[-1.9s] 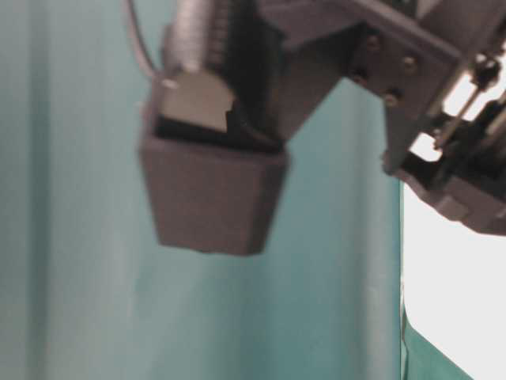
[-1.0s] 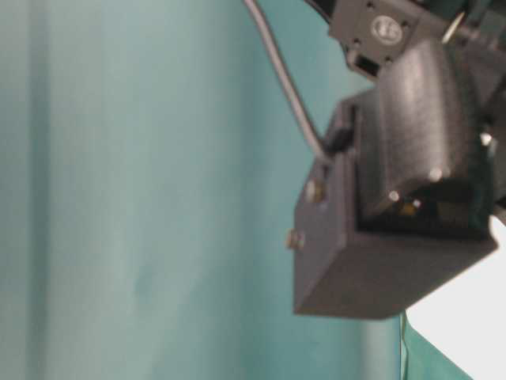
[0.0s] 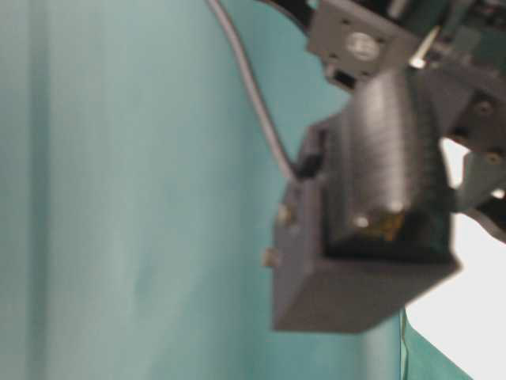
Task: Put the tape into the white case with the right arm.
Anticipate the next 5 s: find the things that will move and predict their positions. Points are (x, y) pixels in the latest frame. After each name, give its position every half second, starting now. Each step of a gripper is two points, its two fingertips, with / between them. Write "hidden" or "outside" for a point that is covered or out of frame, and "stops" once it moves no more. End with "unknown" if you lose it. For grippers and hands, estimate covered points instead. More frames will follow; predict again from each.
black tape roll: hidden hidden hidden (437, 205) (406, 192) (450, 190) (467, 189) stops
robot's right gripper: outside outside outside (455, 203)/(449, 204) (418, 193)/(414, 193) (431, 194)/(416, 191) (452, 186)/(412, 181) (433, 67)/(401, 71) outside outside outside

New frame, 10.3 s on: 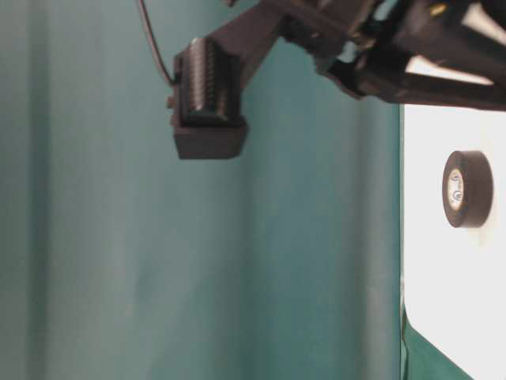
teal tape roll: hidden hidden (416, 101) (418, 102) (433, 101) (447, 99) (461, 98) stops
robot's right gripper: outside (452, 96)/(447, 95) (404, 103)/(400, 101) (408, 102)/(405, 100) (428, 99)/(402, 84) (436, 84)/(407, 70) outside outside outside outside outside

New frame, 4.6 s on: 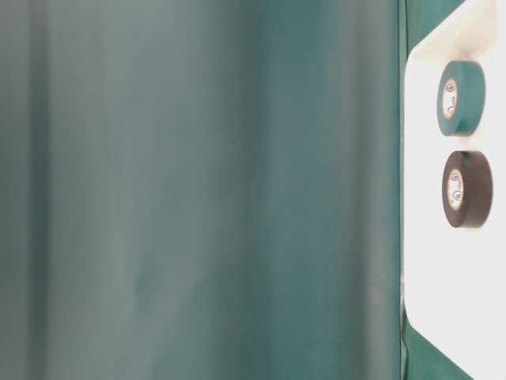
robot's right gripper: outside outside outside outside outside/(490, 76) outside outside outside outside outside outside

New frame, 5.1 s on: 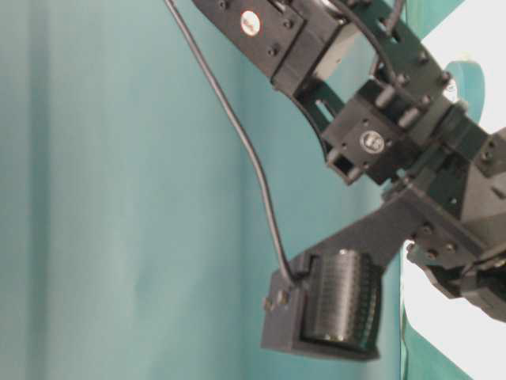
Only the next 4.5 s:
blue tape roll: hidden hidden (504, 336) (452, 312) (405, 282) (389, 263) (446, 265) (460, 265) stops
robot's right gripper: outside outside outside (461, 325)/(454, 323) (403, 287)/(400, 284) (399, 274)/(395, 271) (405, 282)/(394, 272) (416, 289)/(388, 263) (420, 199)/(390, 185) (431, 88)/(400, 89)

